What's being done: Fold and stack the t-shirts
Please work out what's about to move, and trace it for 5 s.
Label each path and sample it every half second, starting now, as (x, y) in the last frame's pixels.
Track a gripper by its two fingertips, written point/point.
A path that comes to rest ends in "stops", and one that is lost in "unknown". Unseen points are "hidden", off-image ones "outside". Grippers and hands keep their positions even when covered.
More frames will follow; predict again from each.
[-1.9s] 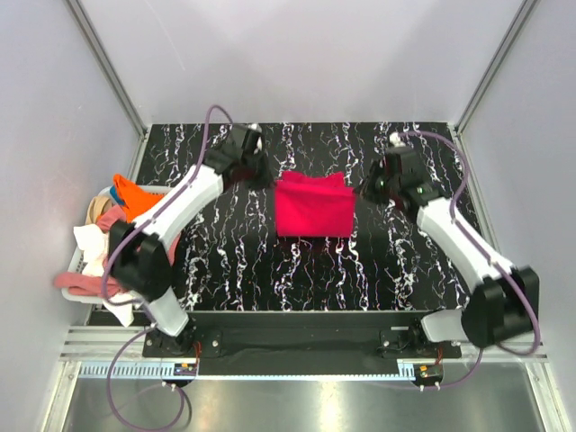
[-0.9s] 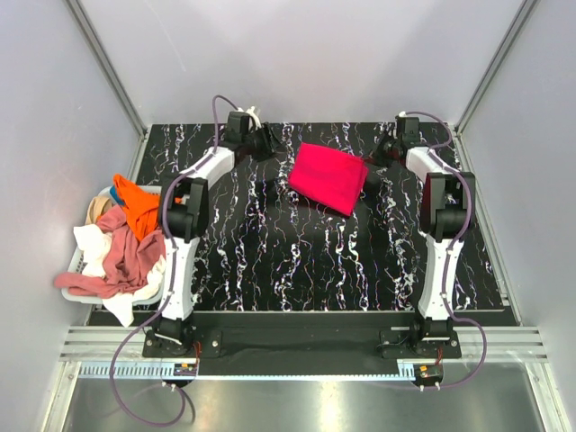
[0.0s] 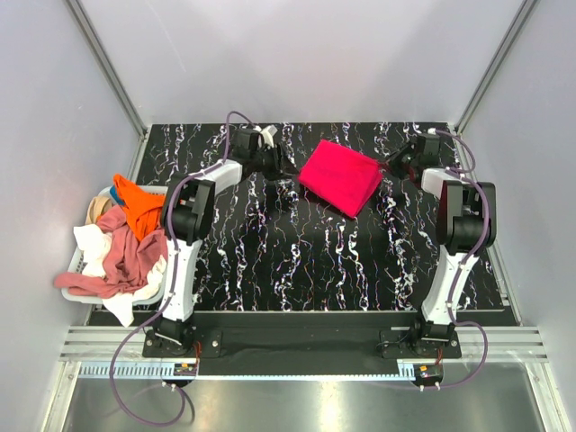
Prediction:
red t-shirt: (340, 177) (340, 178) (338, 179) (323, 189) (308, 201) (304, 204) stops
robot's left gripper: (291, 175)/(298, 173) (286, 175)/(296, 172) (298, 183)/(301, 182) (282, 198)/(287, 197) (297, 188)/(308, 189) (326, 200)/(337, 205) (327, 208)/(339, 213) (333, 209)/(333, 209) (330, 205)/(339, 209) (332, 197)/(342, 201) (334, 201)/(343, 205)
robot's right gripper: (379, 162)/(380, 163) (378, 160)/(385, 170) (370, 180)/(377, 188) (358, 196)/(358, 196) (342, 213)/(347, 218) (347, 209)/(349, 212) (346, 213)/(346, 213) (346, 212)/(346, 212) (345, 204)/(349, 209) (347, 210)/(347, 210) (347, 210)/(347, 210)

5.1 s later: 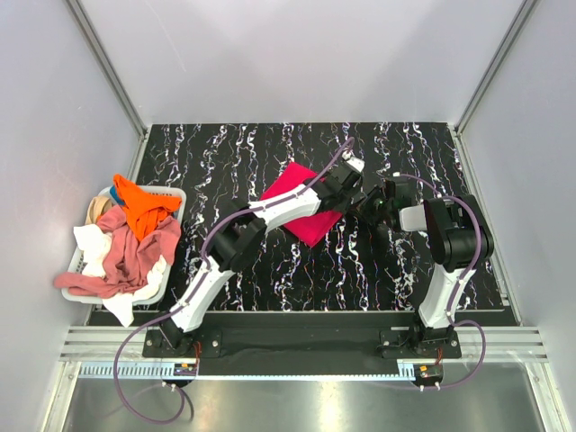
robot's left gripper: (334, 201)/(343, 205) (337, 200)/(340, 202) (338, 199)/(344, 202) (337, 199)/(342, 201) (340, 200)/(340, 200) (339, 196)/(339, 196) (341, 198)/(341, 198) (342, 204)/(342, 204) (331, 194)/(340, 198) (272, 184)/(281, 184) (267, 210)/(278, 209)
robot's right gripper: (346, 209)/(346, 209) (346, 209)/(346, 209) (346, 209)/(346, 209) (345, 209)/(345, 209) (345, 209)/(345, 209) (345, 209)/(345, 209) (344, 207)/(344, 207) (343, 206)/(343, 206) (353, 200)/(357, 206) (340, 194)/(342, 196) (346, 191)/(347, 191)

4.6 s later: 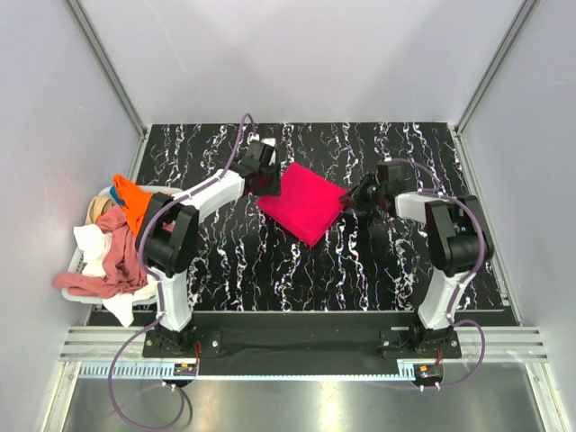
robot's left gripper: (271, 192)/(280, 192) (267, 214)/(277, 212) (271, 183)/(284, 181) (275, 189)/(286, 188) (269, 184)/(281, 182) (279, 211)/(289, 210) (275, 226)/(286, 224) (278, 173)/(288, 171) (285, 179)/(295, 178) (265, 170)/(278, 169) (249, 214)/(262, 215)
robot's right gripper: (341, 200)/(342, 201) (345, 182)/(348, 184) (329, 208)/(340, 214) (329, 233)/(329, 233) (337, 229)/(341, 231) (332, 202)/(332, 202) (331, 193)/(331, 193) (332, 191)/(332, 191) (330, 229)/(330, 229) (335, 199)/(347, 205) (341, 194)/(350, 198)

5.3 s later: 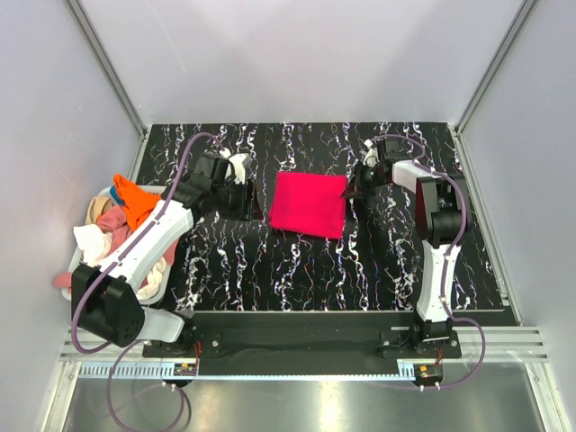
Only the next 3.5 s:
red t-shirt: (309, 205) (345, 189) (381, 172) (403, 159) (414, 152) stops
robot's left gripper: (249, 216)/(262, 217) (249, 217)/(263, 219) (252, 219)/(266, 221) (255, 224)/(268, 225) (255, 225)/(269, 226) (256, 207)/(271, 210) (228, 177)/(256, 184) (224, 194)/(250, 198)
robot's right gripper: (344, 197)/(344, 197) (373, 183)/(373, 183) (411, 167)/(411, 167) (439, 151)/(439, 151) (443, 139)/(446, 139) (433, 115)/(459, 123) (387, 170)/(403, 183) (385, 189)/(401, 200)

